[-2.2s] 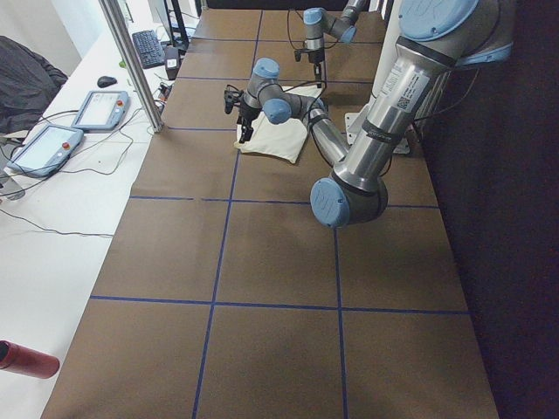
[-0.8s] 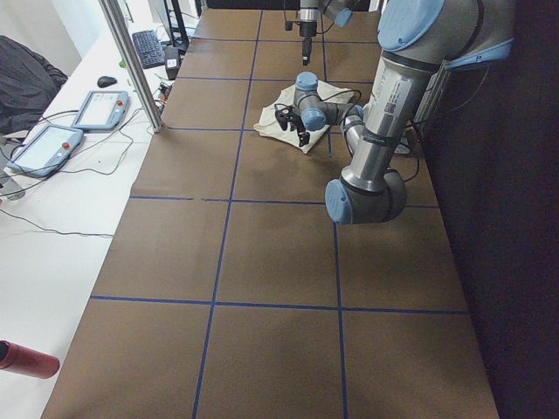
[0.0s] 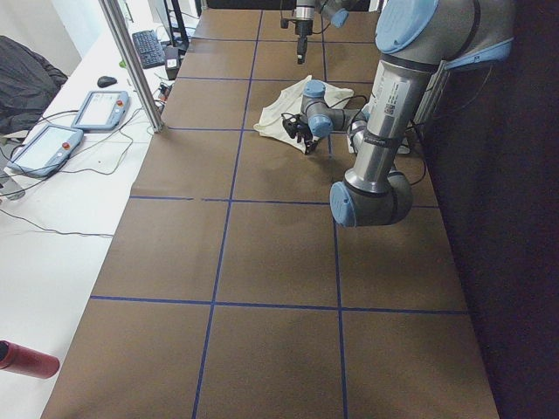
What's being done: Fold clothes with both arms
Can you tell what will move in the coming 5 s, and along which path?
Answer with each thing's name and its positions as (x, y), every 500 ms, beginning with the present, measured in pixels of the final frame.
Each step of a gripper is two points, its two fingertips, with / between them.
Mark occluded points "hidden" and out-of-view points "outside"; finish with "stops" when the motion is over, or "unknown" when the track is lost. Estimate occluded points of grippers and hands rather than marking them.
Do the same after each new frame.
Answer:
cream cloth garment: (300, 113) (300, 113) (300, 113) (300, 113) (300, 113) (300, 113) (300, 113) (300, 113) (300, 113) (295, 116) (286, 120)
robot's left gripper: (307, 154)/(299, 143) (307, 154)/(301, 144) (307, 150)/(305, 146) (306, 150)/(306, 149) (310, 154)/(303, 145) (312, 155)/(302, 142) (313, 157)/(303, 144) (311, 155)/(306, 147) (309, 151)/(309, 151) (303, 150)/(303, 150) (279, 153)/(279, 153)

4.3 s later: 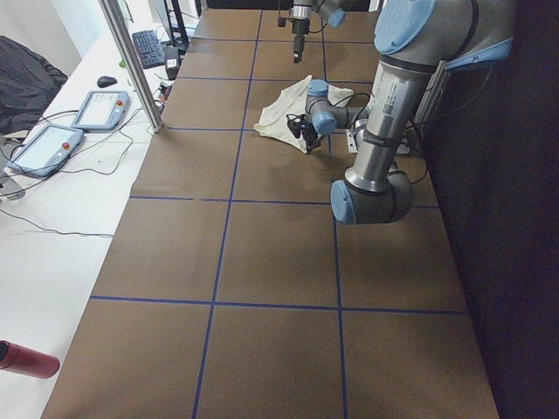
cream cloth garment: (300, 113) (290, 118) (281, 123) (272, 127) (268, 128) (263, 130) stops
robot's left gripper: (308, 150)/(308, 150) (291, 151)/(291, 151) (258, 151)/(258, 151) (223, 143)/(223, 143) (211, 144)/(211, 144) (207, 150)/(207, 147) (208, 159)/(207, 143) (227, 154)/(226, 137) (247, 141)/(247, 122) (252, 140)/(252, 122) (254, 140)/(254, 122)
robot's right gripper: (296, 64)/(299, 62) (296, 64)/(299, 62) (296, 63)/(299, 61) (294, 62)/(297, 60) (294, 62)/(297, 60) (293, 63)/(296, 61) (289, 67)/(293, 63) (287, 87)/(290, 79) (296, 111)/(297, 99) (302, 120)/(303, 107) (304, 120)/(306, 107)

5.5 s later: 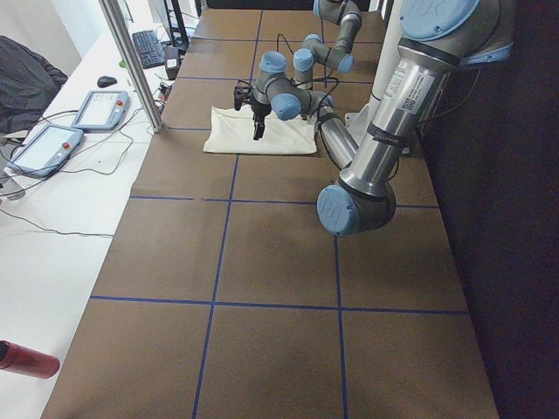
robot's left gripper: (256, 140)/(256, 122) (260, 139)/(259, 121) (263, 139)/(262, 121) (265, 140)/(264, 122) (267, 140)/(265, 122) (269, 139)/(267, 122) (291, 141)/(284, 124) (313, 146)/(303, 133) (316, 150)/(307, 139) (317, 150)/(309, 141) (314, 148)/(313, 146)
robot's right gripper: (305, 119)/(306, 105) (303, 116)/(305, 103) (299, 113)/(302, 99) (296, 110)/(299, 96) (290, 101)/(293, 87) (282, 96)/(284, 84) stops

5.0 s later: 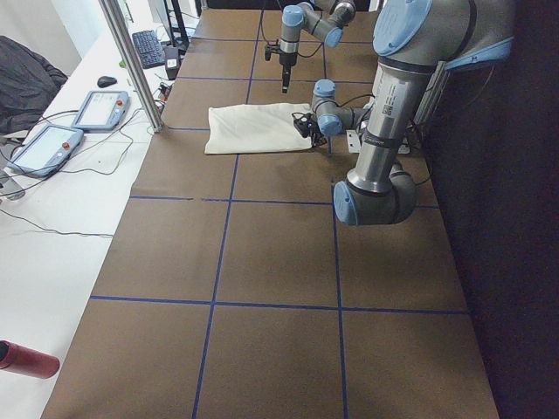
robot's left gripper: (314, 148)/(312, 145) (315, 146)/(315, 145) (315, 143)/(315, 142) (316, 144)/(316, 144) (316, 144)/(316, 144) (316, 144)/(316, 144) (316, 144)/(316, 144) (316, 144)/(316, 144) (316, 145)/(316, 145) (317, 145)/(316, 144) (320, 136)/(320, 136)
robot's right gripper: (285, 93)/(285, 83) (285, 93)/(285, 83) (292, 101)/(297, 91) (301, 111)/(309, 103) (302, 116)/(311, 108) (302, 116)/(311, 107) (303, 116)/(312, 107) (304, 116)/(311, 109) (306, 115)/(309, 112) (306, 113)/(307, 112) (308, 109)/(309, 108)

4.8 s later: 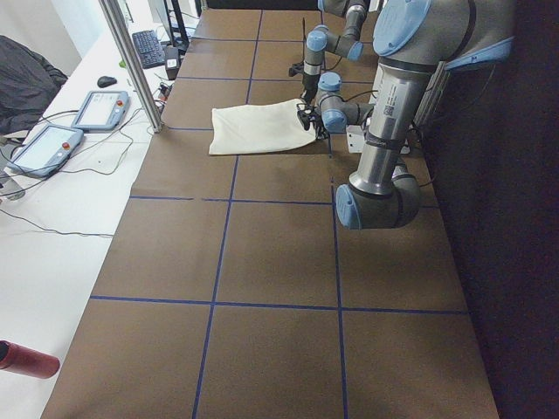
cream cloth garment: (263, 128) (269, 130) (274, 131) (272, 133) (261, 134) (255, 134) stops
robot's left gripper: (318, 140)/(318, 139) (329, 129)/(329, 128) (335, 125)/(334, 125) (308, 121)/(308, 120) (262, 128)/(262, 127) (236, 146)/(236, 145) (231, 153)/(228, 136) (241, 147)/(239, 128) (253, 146)/(252, 126) (264, 143)/(264, 123) (285, 144)/(284, 124)
robot's right gripper: (307, 110)/(307, 109) (318, 106)/(318, 105) (320, 103)/(321, 103) (287, 99)/(288, 99) (255, 108)/(256, 107) (240, 114)/(242, 113) (225, 101)/(235, 95) (217, 87)/(228, 82) (215, 74)/(225, 68) stops

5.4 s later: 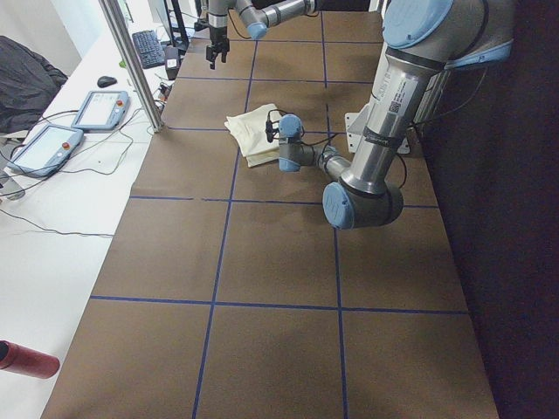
robot's left gripper: (298, 141)/(297, 121) (298, 148)/(296, 127) (253, 166)/(253, 142) (201, 205)/(206, 179) (180, 255)/(192, 228) (202, 295)/(219, 267) (214, 309)/(227, 278) (221, 316)/(232, 284) (231, 315)/(239, 283) (239, 311)/(245, 279) (239, 306)/(247, 275)
robot's right gripper: (213, 69)/(223, 63) (218, 67)/(228, 61) (224, 51)/(231, 45) (235, 33)/(237, 25) (254, 11)/(253, 2) (269, 3)/outside outside outside (278, 2)/outside stops

